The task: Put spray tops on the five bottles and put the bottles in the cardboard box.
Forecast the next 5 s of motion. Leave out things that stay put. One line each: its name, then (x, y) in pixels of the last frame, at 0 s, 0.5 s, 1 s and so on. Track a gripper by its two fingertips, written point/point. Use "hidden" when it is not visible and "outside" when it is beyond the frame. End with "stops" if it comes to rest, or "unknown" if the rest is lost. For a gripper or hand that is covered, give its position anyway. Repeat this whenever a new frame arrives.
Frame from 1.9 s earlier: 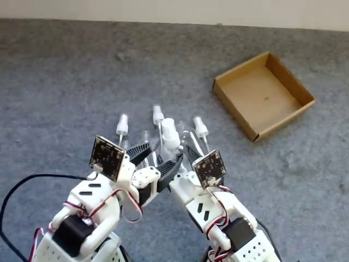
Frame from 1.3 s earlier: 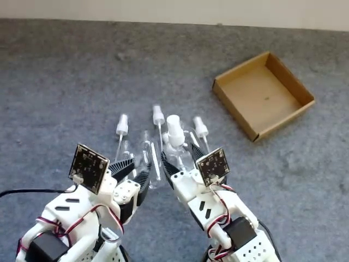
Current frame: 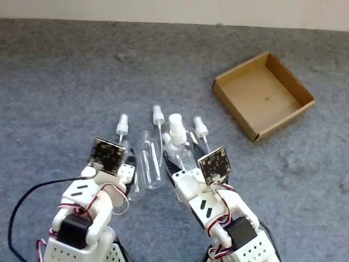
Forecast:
clear bottle with white spray top: (180, 150) (187, 142) (185, 142) (184, 144) (187, 144) (198, 142) (225, 137) (248, 123) (257, 99) (265, 74) (269, 60)
left gripper: (123, 147)/(132, 148) (158, 171)/(166, 175) (180, 169)/(188, 180) (178, 164)/(187, 176) (177, 160)/(185, 169) (172, 156)/(178, 162) (138, 144)/(145, 145) (97, 128)/(105, 127) (97, 127)/(104, 126) stops
right gripper: (164, 150)/(193, 142) (169, 135)/(200, 130) (166, 136)/(197, 129) (165, 137)/(197, 130) (168, 135)/(199, 129) (180, 134)/(211, 129) (208, 129)/(239, 131) (231, 115)/(262, 121) (242, 94)/(270, 100) (251, 72)/(277, 77) (256, 61)/(279, 66)

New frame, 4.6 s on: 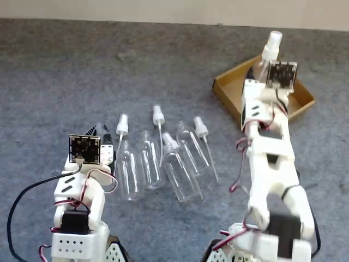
clear bottle with white spray top: (266, 67) (269, 59) (272, 54) (272, 54) (272, 54) (273, 55) (275, 57) (278, 59) (279, 61) (280, 63) (280, 64)
right gripper: (251, 67)/(277, 71) (257, 59)/(280, 64) (260, 54)/(282, 60) (260, 54)/(282, 60) (260, 53)/(282, 59) (260, 53)/(284, 60) (261, 56)/(289, 62) (262, 59)/(293, 64) (266, 56)/(299, 62) (271, 54)/(305, 60) (273, 53)/(309, 60)

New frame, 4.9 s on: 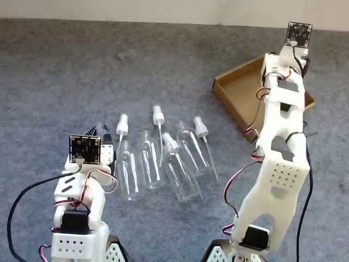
right gripper: (272, 53)/(308, 60) (274, 53)/(310, 61) (263, 52)/(299, 57) (263, 52)/(299, 57) (272, 47)/(309, 52) (286, 41)/(331, 46) (272, 41)/(317, 47) (243, 66)/(288, 69) (212, 101)/(248, 98) (184, 132)/(211, 123) (179, 147)/(204, 136)

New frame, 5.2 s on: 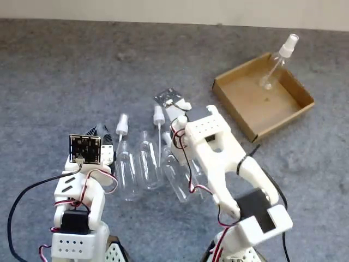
clear plastic bottle: (193, 150) (190, 151) (191, 145) (198, 135) (206, 137) (210, 147) (214, 156) (215, 157) (215, 156) stops
clear plastic bottle: (127, 172) (123, 173) (121, 173) stops
clear plastic bottle: (148, 161) (143, 162) stops
left gripper: (97, 126)/(104, 124) (97, 126)/(104, 124) (97, 126)/(104, 124) (97, 126)/(104, 124) (97, 126)/(104, 125) (97, 127)/(105, 126) (98, 128)/(105, 127) (97, 128)/(105, 127) (97, 129)/(105, 128) (98, 131)/(106, 131) (101, 135)/(108, 137)
right gripper: (177, 154)/(201, 143) (178, 160)/(199, 148) (181, 154)/(200, 143) (188, 143)/(210, 135) (195, 143)/(219, 136) (198, 152)/(222, 146) (200, 160)/(225, 155) (201, 160)/(226, 155) (201, 158)/(227, 154) stops

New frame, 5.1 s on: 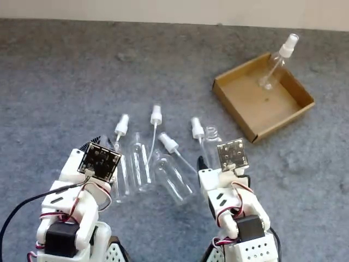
white spray top with tube: (117, 142) (117, 142) (117, 142) (117, 142) (116, 146) (115, 149) (112, 148) (108, 147) (103, 146) (94, 145) (89, 145)
left gripper: (101, 136)/(108, 138) (87, 135)/(95, 137) (93, 127)/(103, 132) (107, 124)/(121, 130) (114, 129)/(130, 135) (114, 133)/(133, 140) (112, 133)/(130, 140) (107, 131)/(123, 136) (102, 130)/(116, 133) (91, 129)/(111, 131) (86, 129)/(106, 131)
right gripper: (200, 156)/(227, 151) (200, 146)/(228, 143) stops

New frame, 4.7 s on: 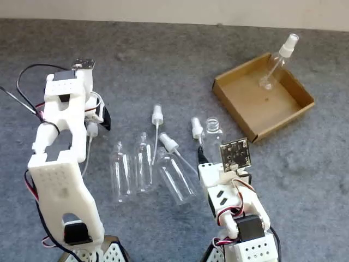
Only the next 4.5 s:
left gripper: (86, 129)/(109, 130) (86, 129)/(105, 131) (86, 129)/(100, 132) (86, 129)/(97, 133) (86, 128)/(97, 131) stops

